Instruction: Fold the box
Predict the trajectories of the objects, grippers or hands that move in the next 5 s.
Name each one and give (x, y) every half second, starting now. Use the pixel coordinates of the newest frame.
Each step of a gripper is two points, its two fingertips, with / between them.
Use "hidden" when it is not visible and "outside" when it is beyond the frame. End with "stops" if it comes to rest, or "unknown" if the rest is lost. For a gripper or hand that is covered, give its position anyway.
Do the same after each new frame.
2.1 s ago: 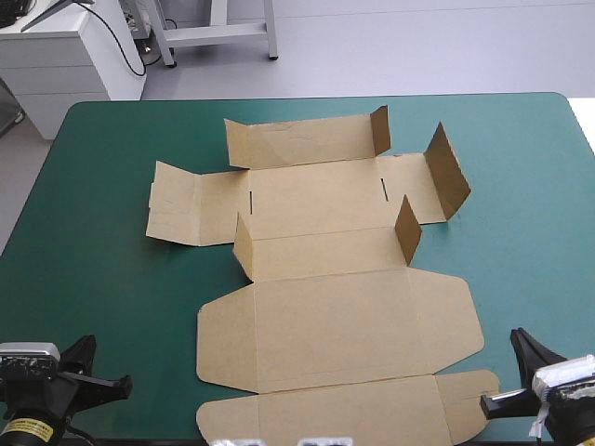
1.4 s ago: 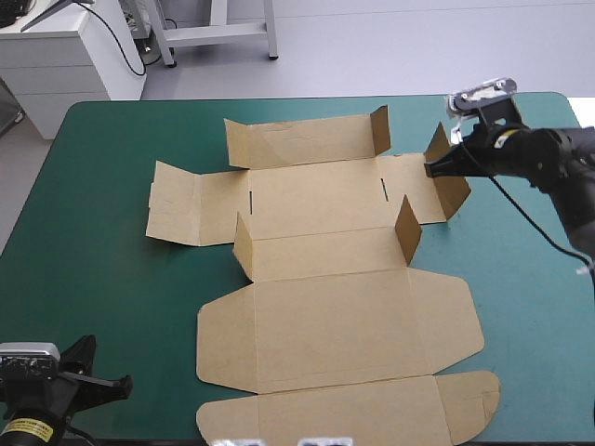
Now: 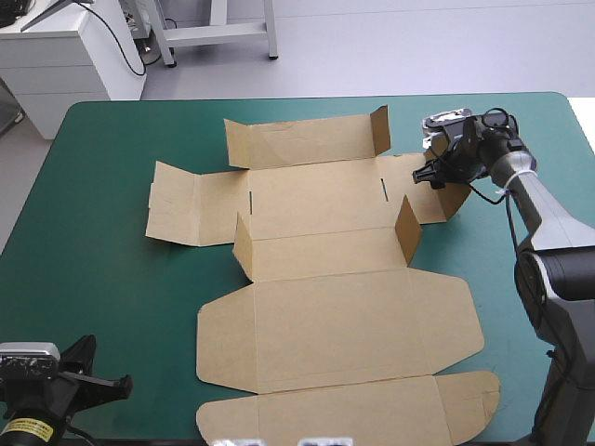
brown cardboard box: (327, 273) (347, 267) (351, 261) (334, 271) (310, 282) (294, 283) (289, 272) (294, 269) stops
left gripper: (86, 337)/(93, 337) (87, 335)/(94, 335) (87, 334)/(94, 334) (87, 334)/(94, 334) (87, 334)/(94, 334) (87, 334)/(94, 334) (87, 334)/(94, 334) (86, 328)/(93, 328) (67, 288)/(73, 289) (75, 276)/(79, 278) (92, 273)/(94, 277)
right gripper: (437, 184)/(454, 177) (437, 150)/(445, 147) (412, 137)/(418, 133) (373, 136)/(378, 131) (317, 139)/(320, 132) (274, 144)/(274, 135) (255, 149)/(254, 141) (253, 167)/(253, 132) (277, 174)/(290, 141) (317, 187)/(333, 159) (361, 202)/(377, 177)

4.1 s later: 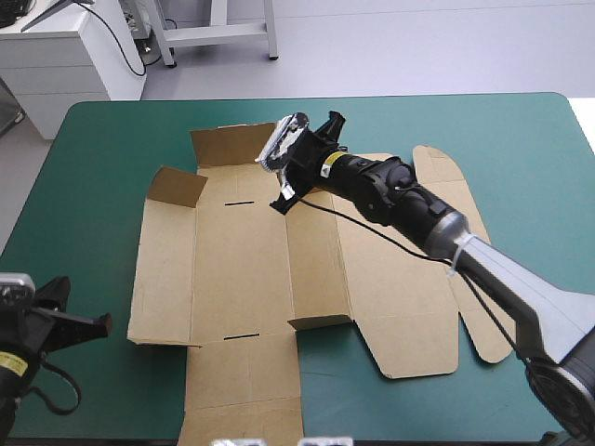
brown cardboard box: (297, 269) (297, 269) (297, 269) (297, 269) (297, 269) (297, 269) (300, 268) (293, 255) (308, 278) (317, 285) (335, 289)
left gripper: (61, 278)/(68, 279) (78, 275)/(83, 278) (96, 272)/(97, 277) (113, 270)/(112, 276) (145, 280)/(135, 287) (177, 292)/(156, 300) (182, 296)/(172, 301) (161, 249)/(157, 253) (221, 186)/(218, 184) (261, 168)/(260, 164) (280, 173)/(279, 167)
right gripper: (284, 175)/(299, 145) (327, 190)/(343, 163) (370, 205)/(387, 180) (413, 220)/(430, 198) (413, 223)/(430, 201) (413, 225)/(430, 203) (413, 225)/(430, 203) (413, 225)/(430, 203) (413, 225)/(430, 203) (417, 219)/(431, 201) (465, 194)/(475, 184)

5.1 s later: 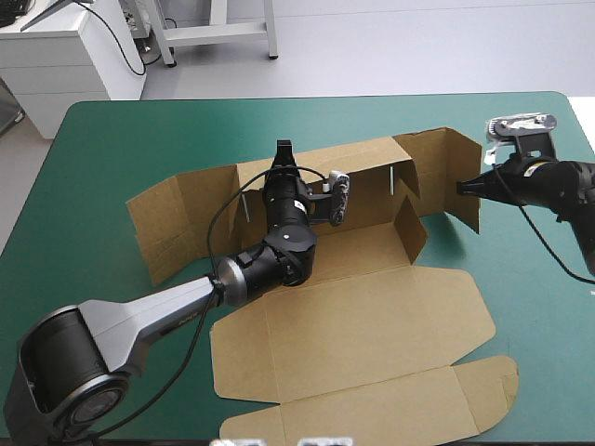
brown cardboard box: (339, 290) (344, 296) (345, 300) (338, 298) stops
left gripper: (283, 175)/(283, 168) (290, 185)/(290, 176) (293, 192)/(293, 182) stops
right gripper: (475, 189)/(485, 180) (479, 177)/(488, 170) (480, 160)/(488, 155) (467, 141)/(474, 139) (447, 162)/(453, 160) (445, 186)/(450, 184) (430, 230)/(433, 226) (420, 245)/(423, 240) (411, 248)/(413, 244) (393, 248)/(395, 243) (401, 232)/(412, 227)

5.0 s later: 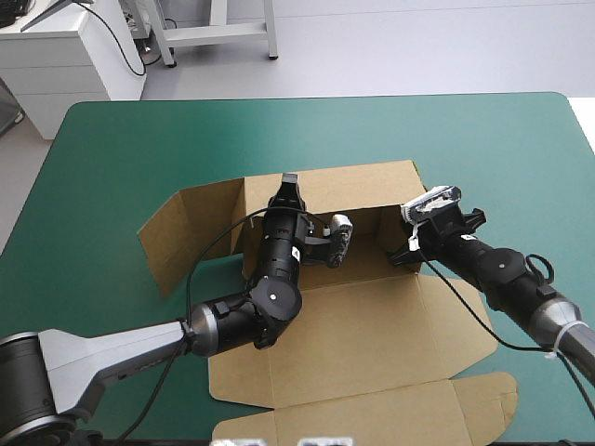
brown cardboard box: (337, 298) (343, 290) (346, 272) (342, 276) (343, 279) (346, 280) (356, 276) (342, 273) (350, 296) (341, 288) (338, 271)
left gripper: (289, 192)/(290, 182) (292, 200)/(294, 173) (316, 218)/(321, 190) (296, 201)/(297, 180) (208, 138)/(215, 127) (121, 164)/(123, 155) (103, 207)/(103, 201) (111, 215)/(111, 209) stops
right gripper: (402, 231)/(413, 227) (403, 211)/(412, 207) (395, 182)/(403, 178) (393, 184)/(402, 180) (393, 186)/(402, 182) (389, 182)/(398, 179) (407, 169)/(414, 166) (418, 175)/(426, 173) (418, 206)/(426, 204) (406, 194)/(416, 192) (396, 180)/(419, 176)

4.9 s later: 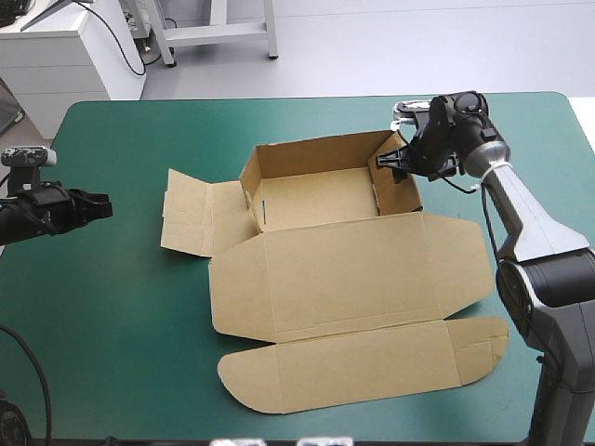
brown cardboard box: (338, 271) (338, 271) (332, 265) (343, 263) (355, 260) (342, 268) (342, 270) (342, 270) (342, 270) (342, 270) (348, 271)
left gripper: (112, 213)/(112, 207) (112, 213)/(112, 207) (113, 214)/(113, 208) (118, 212)/(118, 207) (122, 211)/(122, 205) stops
right gripper: (396, 180)/(419, 177) (396, 179)/(419, 175) (395, 192)/(403, 190) (400, 182)/(408, 180) (405, 171)/(413, 169) (398, 188)/(413, 186) (396, 176)/(426, 172) (398, 163)/(433, 158) (394, 185)/(430, 179) (399, 201)/(424, 195) (410, 198)/(419, 195)

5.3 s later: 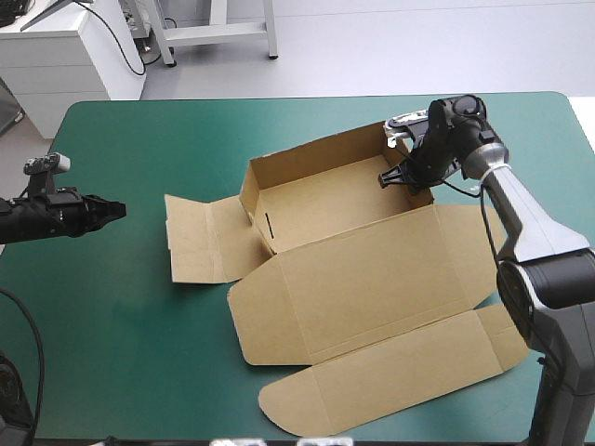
brown cardboard box: (356, 271) (360, 238) (335, 229) (352, 233) (384, 230) (391, 233) (391, 233) (391, 233) (390, 233) (387, 232) (384, 232)
left gripper: (125, 213)/(125, 207) (124, 208)/(124, 202) (145, 197)/(145, 192) (207, 186)/(207, 180) (257, 177)/(257, 172) (261, 175)/(262, 168) (262, 176)/(265, 166) (262, 176)/(269, 163) (264, 180)/(273, 165) (269, 188)/(281, 174) (273, 196)/(289, 183)
right gripper: (413, 192)/(420, 190) (431, 153)/(438, 151) (420, 148)/(427, 146) (419, 153)/(427, 150) (435, 151)/(442, 148) (440, 152)/(448, 150) (440, 152)/(447, 150) (439, 152)/(447, 150) (435, 150)/(442, 147) (425, 143)/(432, 140) (414, 136)/(422, 132)

